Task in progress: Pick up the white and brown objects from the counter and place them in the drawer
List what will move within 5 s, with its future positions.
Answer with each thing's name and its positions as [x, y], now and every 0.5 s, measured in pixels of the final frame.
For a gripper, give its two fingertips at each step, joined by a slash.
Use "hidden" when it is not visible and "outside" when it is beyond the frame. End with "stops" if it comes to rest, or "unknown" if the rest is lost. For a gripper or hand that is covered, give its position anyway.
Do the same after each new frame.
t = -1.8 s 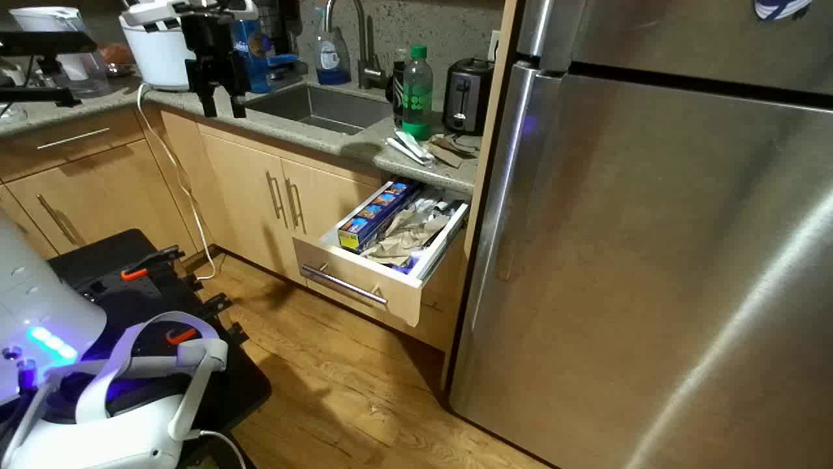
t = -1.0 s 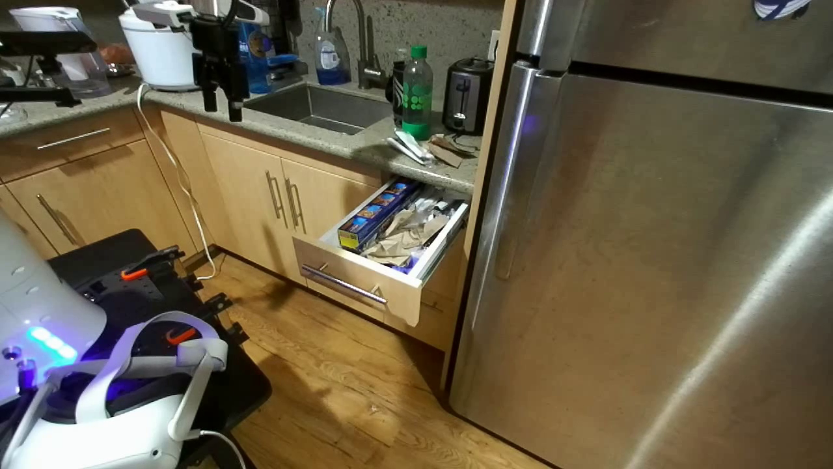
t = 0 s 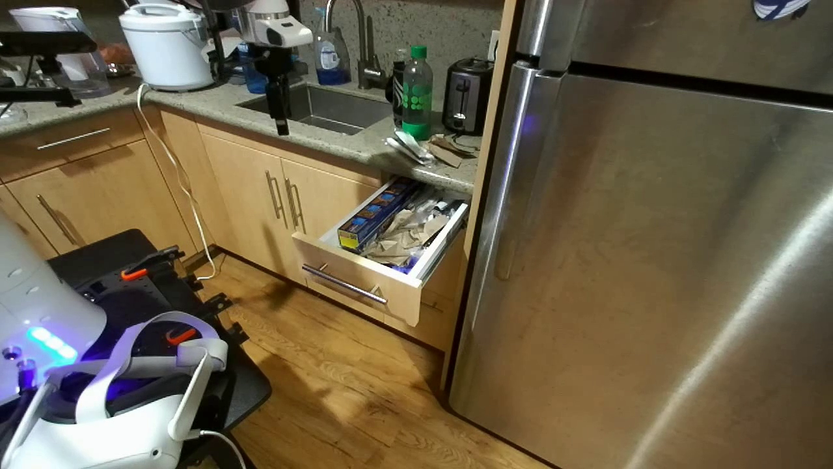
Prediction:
gripper: [285, 133]/[287, 117] [298, 139]/[311, 123] [296, 139]/[313, 123] [299, 136]/[326, 121] [317, 134]/[349, 121] [316, 129]/[347, 118] [324, 134]/[356, 124] [350, 128]/[381, 121] [364, 131]/[396, 126] [381, 131]/[412, 128] [388, 144]/[419, 141]

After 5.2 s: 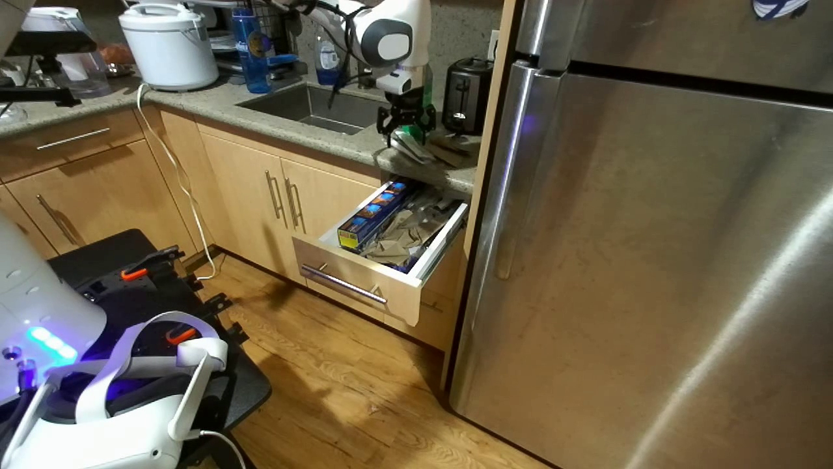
white wrapped packet: [410, 149] [410, 149] [410, 149] [411, 150] [415, 149] [420, 142] [413, 128] [391, 136] [375, 156] [369, 174] [363, 191]
brown paper packet: [442, 152] [442, 152] [442, 152] [440, 152] [437, 152] [441, 152] [431, 141] [408, 153] [395, 174] [389, 194] [385, 213]
green plastic soda bottle: [416, 95] [416, 95] [416, 95] hidden hidden [434, 94] stops
gripper: [391, 146]/[421, 143] [399, 145]/[429, 140] [396, 153]/[426, 149] [398, 156]/[422, 154] [410, 156]/[418, 155] [418, 148]/[422, 148] [408, 132]/[413, 132] [388, 136]/[392, 136] [375, 153]/[380, 153] [369, 178]/[374, 179] [368, 192]/[373, 194]

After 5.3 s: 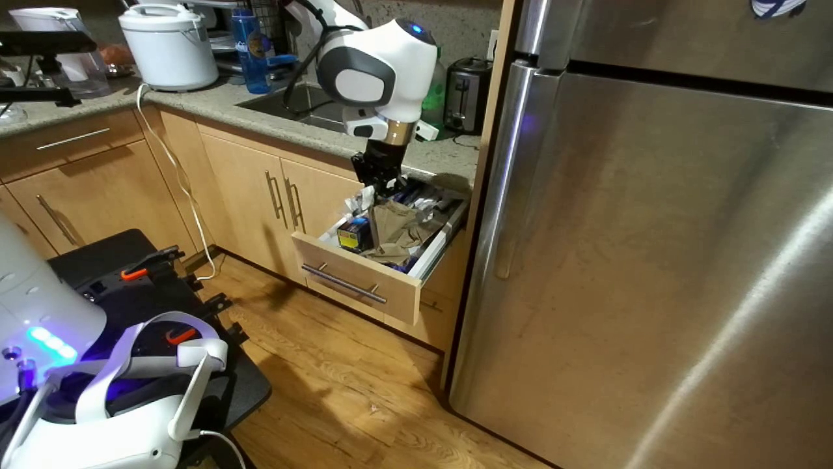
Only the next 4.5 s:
white wrapped packet: [361, 201] [364, 212] [371, 222] [379, 226] [384, 228] [386, 231] [390, 232] stops
brown paper packet: [383, 223] [384, 232] [389, 239] stops
gripper: [371, 202]/[375, 204] [372, 212]/[376, 215] [382, 224]/[386, 226] [391, 227]/[396, 229] [393, 232]/[397, 233] [393, 236]/[398, 237] [389, 233]/[406, 238] [389, 213]/[422, 220] [391, 187]/[427, 192] [354, 158]/[394, 162]

